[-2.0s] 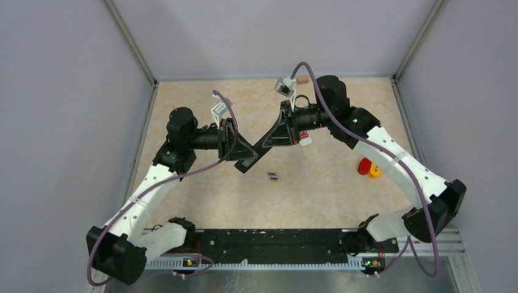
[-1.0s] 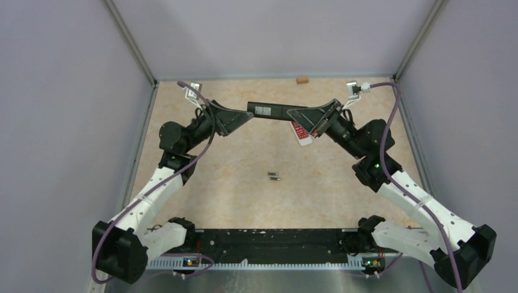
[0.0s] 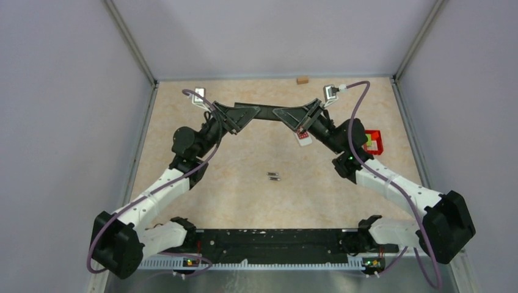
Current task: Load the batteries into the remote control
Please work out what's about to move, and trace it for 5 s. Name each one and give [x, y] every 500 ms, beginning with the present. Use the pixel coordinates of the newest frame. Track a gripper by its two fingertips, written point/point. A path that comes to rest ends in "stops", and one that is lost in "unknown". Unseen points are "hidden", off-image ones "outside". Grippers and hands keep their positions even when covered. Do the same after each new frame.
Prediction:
black remote control: [262, 112] [261, 113] [261, 116] [261, 118] [260, 120] [260, 121] [259, 122] [257, 124] [251, 125] [244, 126] [243, 127]
black battery cover: [280, 114] [278, 115] [278, 118] [277, 121] [276, 123] [275, 124] [271, 122] [268, 122] [280, 135] [298, 155] [308, 168]
robot's left gripper: [259, 107]/[259, 107] [257, 109]/[257, 108] [256, 111]/[257, 110] [258, 115]/[260, 114] [258, 117]/[259, 117] [258, 118]/[260, 118] [258, 119]/[260, 118] [259, 121]/[260, 120] [253, 124]/[255, 123] [244, 123]/[246, 122] [243, 124]/[245, 123]
robot's right gripper: [274, 109]/[274, 110] [277, 115]/[279, 117] [281, 121]/[284, 123] [279, 123]/[282, 125] [280, 126]/[283, 128] [281, 127]/[282, 128] [279, 123]/[279, 124] [276, 120]/[276, 121] [285, 128]/[286, 128] [307, 164]/[308, 165] [318, 172]/[320, 174]

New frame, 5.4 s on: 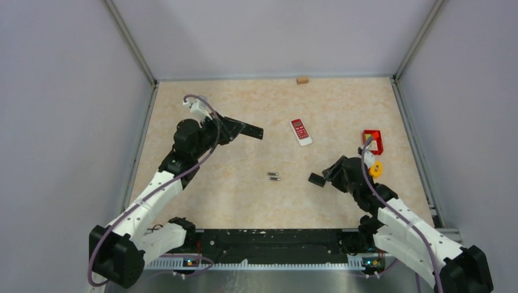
black remote control: [242, 128] [241, 129] [240, 130] [240, 131] [237, 130] [233, 130] [232, 130] [231, 130] [230, 130] stops
robot's left gripper: [242, 125]/[244, 124] [236, 127]/[238, 127] [240, 130]/[242, 129] [238, 127]/[240, 127] [235, 126]/[237, 126] [231, 126]/[234, 126] [230, 127]/[233, 127] [230, 127]/[232, 127] [229, 127]/[232, 127] [226, 126]/[229, 126] [225, 127]/[228, 127]
robot's right gripper: [324, 171]/[332, 177] [294, 164]/[302, 167] [274, 165]/[281, 167] [271, 166]/[276, 169] [272, 172]/[277, 175] [273, 173]/[280, 175] [269, 174]/[275, 178] [271, 178]/[276, 183] [273, 178]/[277, 183] stops

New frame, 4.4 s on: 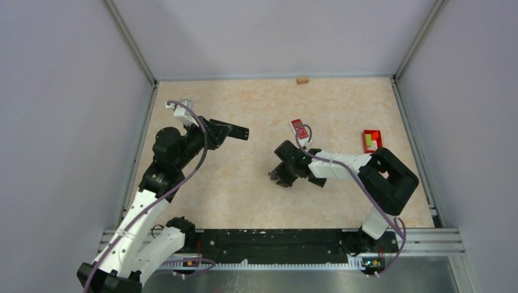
black remote control: [228, 130] [227, 130] [224, 130] [227, 130] [244, 137] [256, 145] stops
small dark battery: [274, 179] [274, 179] [274, 178] [279, 168] [285, 145] [274, 135] [270, 144] [265, 154] [263, 158] stops
robot's left gripper: [227, 126]/[230, 126] [225, 127]/[228, 127] [223, 127]/[226, 126] [222, 126]/[225, 126] [243, 131]/[245, 132] [257, 142]/[258, 143] stops
robot's right gripper: [272, 177]/[277, 182] [275, 177]/[278, 180] [273, 175]/[276, 177] [281, 173]/[282, 173] [293, 138]/[293, 138] [265, 137]/[265, 136] [263, 150]/[263, 150] [262, 158]/[262, 157] [262, 160]/[263, 159] [261, 158]/[262, 157] [261, 155]/[262, 155]

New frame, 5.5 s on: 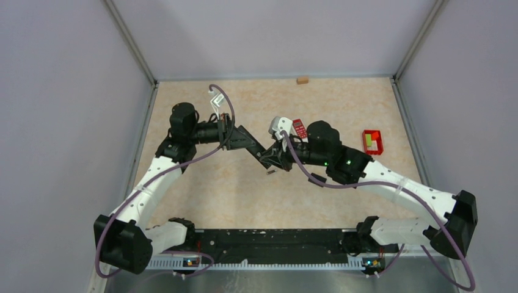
black remote control: [255, 147] [254, 147] [254, 144] [254, 142] [254, 142] [253, 138] [252, 134] stops
small dark battery: [261, 157] [261, 157] [262, 156] [262, 154] [262, 152] [262, 148] [262, 144] stops
robot's left gripper: [255, 142]/[256, 142] [255, 142]/[256, 142] [254, 140]/[255, 140] [254, 138]/[254, 138] [253, 137]/[254, 138] [252, 129]/[253, 129] stops
robot's right gripper: [260, 158]/[261, 156] [260, 159]/[261, 157] [259, 163]/[262, 155] [257, 164]/[264, 150] [260, 145]/[273, 135] [262, 141]/[272, 145] [257, 135]/[263, 141] stops

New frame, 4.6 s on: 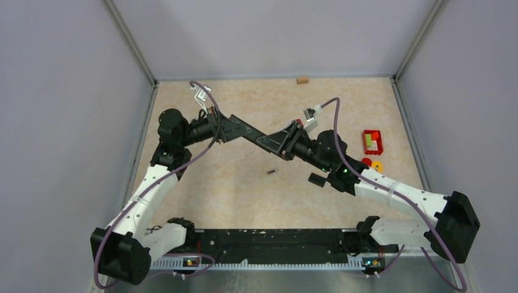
black remote control: [251, 133] [250, 134] [241, 135] [216, 129] [206, 128] [198, 129] [199, 129] [203, 130] [226, 132] [251, 138] [253, 139]
small dark battery: [261, 142] [260, 143] [252, 143] [227, 134] [217, 133] [209, 133] [209, 133] [214, 135] [236, 139] [261, 146] [262, 148]
small dark battery: [271, 172] [271, 172] [271, 172] [271, 172] hidden hidden hidden hidden hidden [268, 137] [267, 143]
robot's left gripper: [251, 128]/[252, 129] [250, 129]/[251, 129] [240, 130]/[242, 131] [211, 124]/[214, 124] [204, 125]/[207, 124] [198, 127]/[201, 125] [198, 127]/[202, 125] [200, 127]/[204, 126] [228, 128]/[231, 128] [250, 134]/[251, 133] [252, 136]/[253, 134]
robot's right gripper: [258, 139]/[261, 142] [261, 136]/[267, 141] [283, 132]/[295, 133] [272, 161]/[283, 150] [274, 175]/[278, 163] [271, 175]/[273, 166] [272, 174]/[274, 168] [272, 171]/[272, 170] [272, 146]/[272, 146] [271, 137]/[272, 136] [271, 147]/[271, 146]

